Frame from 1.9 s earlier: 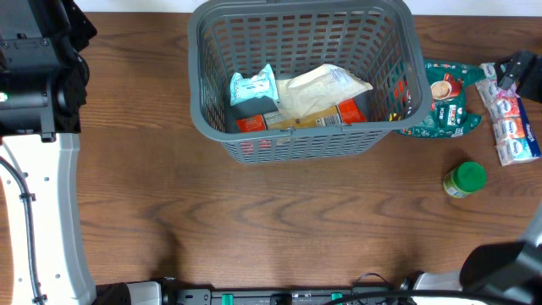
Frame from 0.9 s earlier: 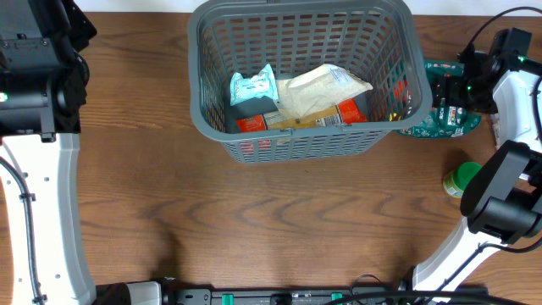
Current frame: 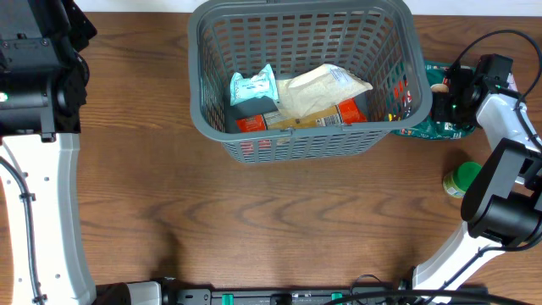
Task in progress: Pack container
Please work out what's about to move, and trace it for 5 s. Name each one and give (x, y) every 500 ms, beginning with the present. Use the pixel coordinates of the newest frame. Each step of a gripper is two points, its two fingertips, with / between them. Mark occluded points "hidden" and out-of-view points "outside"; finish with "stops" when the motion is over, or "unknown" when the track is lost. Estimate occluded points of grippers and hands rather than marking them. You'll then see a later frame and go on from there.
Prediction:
green Nescafe coffee bag: (434, 100) (435, 98) (441, 98) (469, 62) (483, 28) (443, 19) (358, 44) (337, 66) (333, 88) (331, 97) (331, 97)
robot's right gripper: (418, 111)/(454, 115) (429, 112)/(445, 114) (440, 114)/(441, 114) (472, 84)/(473, 84) (537, 23)/(539, 23) (450, 11)/(453, 11) (368, 52)/(369, 51) (361, 69)/(363, 68) (340, 70)/(383, 61) (390, 49)/(444, 51) outside

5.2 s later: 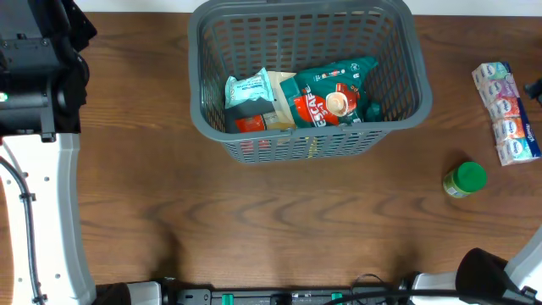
small jar with green lid: (464, 180) (464, 180) (464, 180) (464, 180) (464, 180) (464, 180) (465, 180) (464, 171) hidden (423, 15) hidden
robot's right gripper: outside (506, 126)/(532, 169) (471, 152)/(490, 190) (466, 161)/(480, 199) (472, 162)/(483, 201) (459, 165)/(470, 202) (460, 171)/(467, 194) (457, 162)/(467, 184) (517, 51)/(537, 75) (400, 13)/(435, 12) (302, 67)/(328, 58)

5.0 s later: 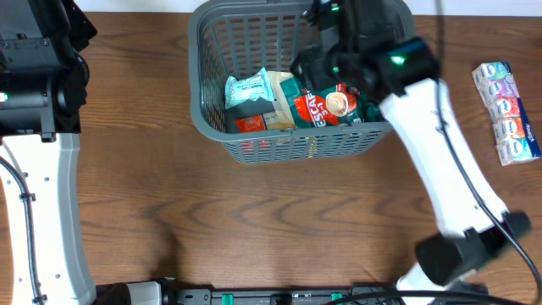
small jar with green lid: hidden (310, 114) (303, 122) (296, 131) stops
Kleenex tissue multipack: (506, 114) (506, 114) hidden hidden (506, 114) (506, 114) (506, 114) (506, 114) (504, 112) (493, 103) (488, 99)
robot's right gripper: (302, 67)/(328, 58) (297, 112)/(319, 104) (285, 109)/(322, 96) (368, 32)/(428, 26) (521, 51)/outside (515, 85)/outside (496, 114)/(539, 127) (507, 130)/outside (497, 124)/(532, 138) (473, 118)/(505, 123) (485, 123)/(487, 124)

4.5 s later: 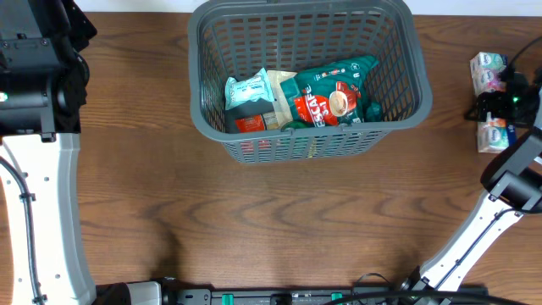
Kleenex tissue multipack: (493, 103) (488, 99) (486, 80) (472, 16) (367, 32) (303, 59) (295, 79) (285, 102) stops
robot's right gripper: (473, 118)/(505, 123) (485, 123)/(487, 124) (472, 104)/(475, 105) (476, 3)/(481, 1) (367, 51)/(370, 47) (326, 82)/(327, 78) (319, 97)/(321, 92) (307, 93)/(322, 67) (384, 11)/outside outside (433, 12)/(505, 3)

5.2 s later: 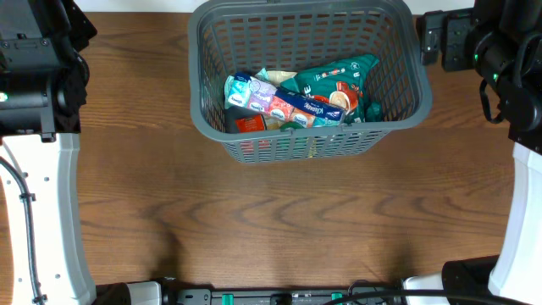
robot's right gripper: (431, 21)/(502, 12) (435, 21)/(508, 13) (535, 42)/outside (511, 117)/outside (435, 140)/(505, 139) (406, 152)/(464, 149) (392, 158)/(443, 156) (384, 161)/(431, 158) (374, 166)/(421, 159) (368, 171)/(414, 162) (364, 176)/(409, 167)

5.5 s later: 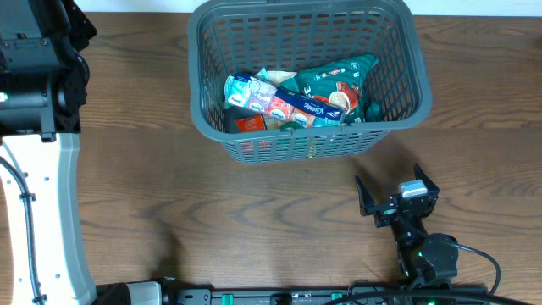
robot's left gripper: outside/(54, 5) outside/(19, 6) outside (13, 199)/(70, 165) (56, 201)/(111, 179) (98, 186)/(153, 184) (105, 187)/(158, 185) (108, 183)/(159, 180) (109, 182)/(160, 178) (110, 174)/(160, 171) (108, 170)/(159, 166)

